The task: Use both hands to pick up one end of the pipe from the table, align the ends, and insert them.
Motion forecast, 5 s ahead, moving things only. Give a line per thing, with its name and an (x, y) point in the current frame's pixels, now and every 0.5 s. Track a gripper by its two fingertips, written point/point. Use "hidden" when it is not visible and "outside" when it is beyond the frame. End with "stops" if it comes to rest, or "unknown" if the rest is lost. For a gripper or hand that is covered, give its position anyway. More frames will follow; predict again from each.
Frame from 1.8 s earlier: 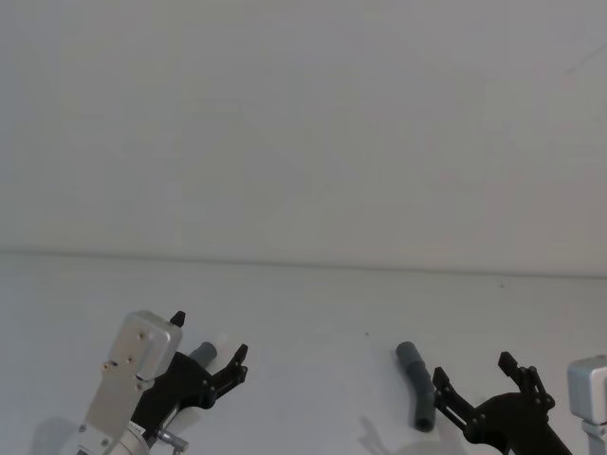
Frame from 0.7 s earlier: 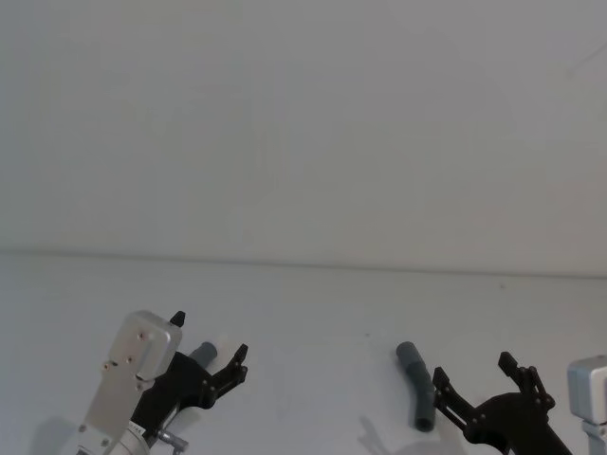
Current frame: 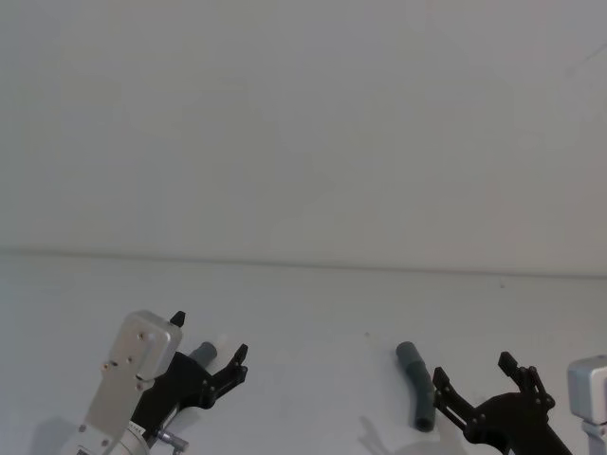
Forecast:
left gripper: (181, 314)/(244, 347) (181, 314)/(244, 347) (170, 317)/(232, 346) (154, 321)/(215, 346) (136, 324)/(196, 346) (138, 328)/(195, 351) (143, 331)/(196, 355) (154, 332)/(204, 358) (164, 336)/(212, 362) (169, 340)/(216, 366) (173, 341)/(218, 366)

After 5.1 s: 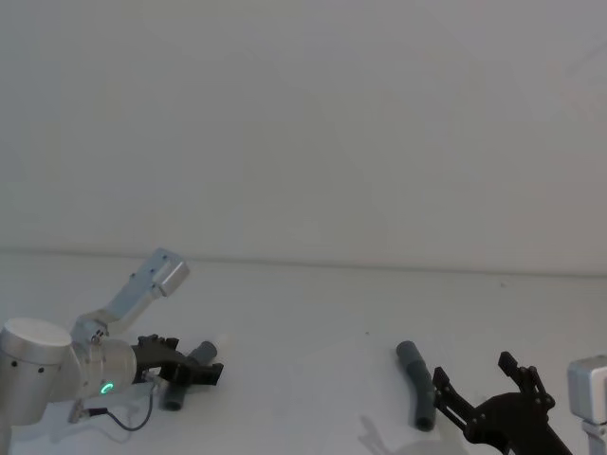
left gripper: (174, 340)/(218, 366) (175, 343)/(220, 369) (175, 344)/(220, 369) (182, 347)/(215, 365) (190, 350)/(209, 363) stops
right gripper: (438, 370)/(504, 355) (438, 370)/(504, 355) (438, 370)/(504, 355) (438, 370)/(504, 355) (438, 370)/(504, 355) (438, 370)/(504, 355) (434, 369)/(499, 354) (421, 371)/(484, 355) (406, 375)/(467, 353) (404, 375)/(464, 355) (401, 376)/(462, 357)

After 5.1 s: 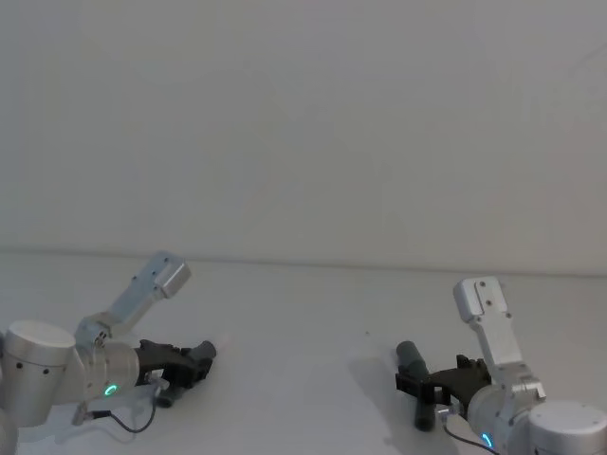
gray pipe with white connector: (191, 370) (191, 370) (191, 370) (191, 370) (191, 370) (191, 370) (191, 370) (192, 368) (196, 364) (200, 359) (209, 353)
gray corrugated pipe: (418, 385) (418, 385) (418, 385) (418, 385) (418, 385) (422, 383) (429, 381) (428, 378) (427, 370) (426, 362) (422, 363)
left gripper: (193, 352)/(207, 362) (193, 352)/(207, 362) (193, 352)/(207, 362) (193, 352)/(207, 362) (193, 352)/(207, 362) (193, 352)/(207, 362) (193, 352)/(207, 362) (195, 350)/(209, 361) (201, 346)/(215, 358) (206, 342)/(221, 356) (217, 336)/(230, 352)
right gripper: (400, 376)/(461, 358) (399, 377)/(459, 360) (399, 378)/(458, 363) (399, 380)/(458, 366) (400, 380)/(454, 367) (409, 379)/(445, 369) (415, 378)/(438, 370) (415, 375)/(437, 366) (414, 366)/(435, 356) (414, 357)/(433, 347) (411, 361)/(428, 348)

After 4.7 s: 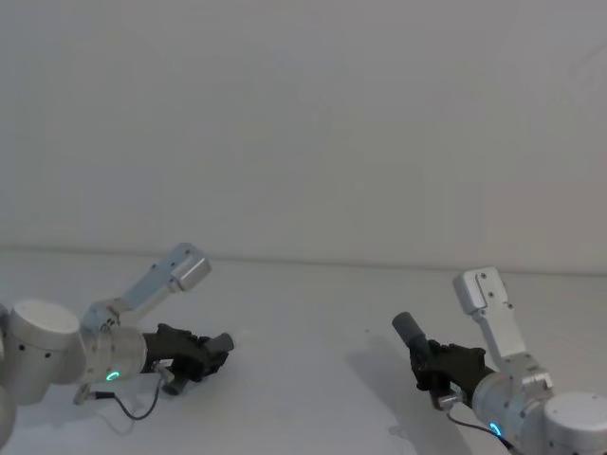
gray pipe with white connector: (202, 357) (214, 350) (225, 342) (237, 335) (243, 342) (249, 350) (254, 349) (258, 349) (262, 350) stops
gray corrugated pipe: (426, 358) (420, 367) (414, 375) (409, 384) (404, 383) (399, 383) (392, 386) (385, 386) (380, 383) (377, 380) (376, 377)
left gripper: (209, 340)/(223, 355) (223, 333)/(234, 350) (238, 325)/(246, 346) (252, 318)/(257, 342) (261, 326)/(263, 352) (269, 335)/(268, 361) (275, 334)/(273, 361) (279, 334)/(277, 362) (282, 336)/(280, 363) stops
right gripper: (414, 354)/(432, 343) (408, 366)/(425, 351) (403, 378)/(417, 358) (398, 390)/(409, 366) (393, 389)/(403, 365) (387, 389)/(396, 364) (380, 394)/(390, 369) (374, 395)/(384, 369) (368, 391)/(378, 366) (365, 388)/(375, 362) (364, 385)/(374, 359)

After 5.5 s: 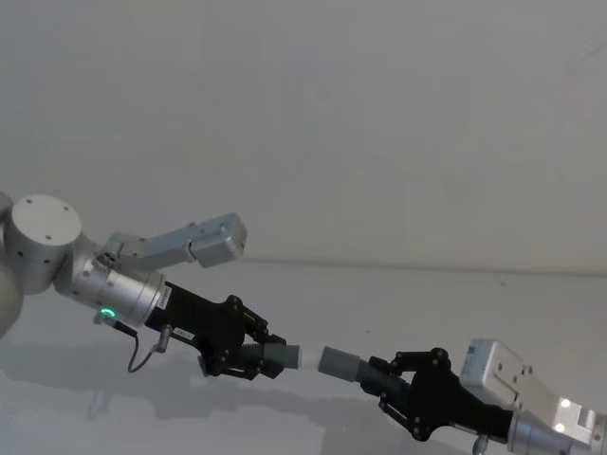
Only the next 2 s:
right gripper: (362, 385)/(372, 359) (360, 389)/(368, 363) (358, 393)/(365, 366) stops

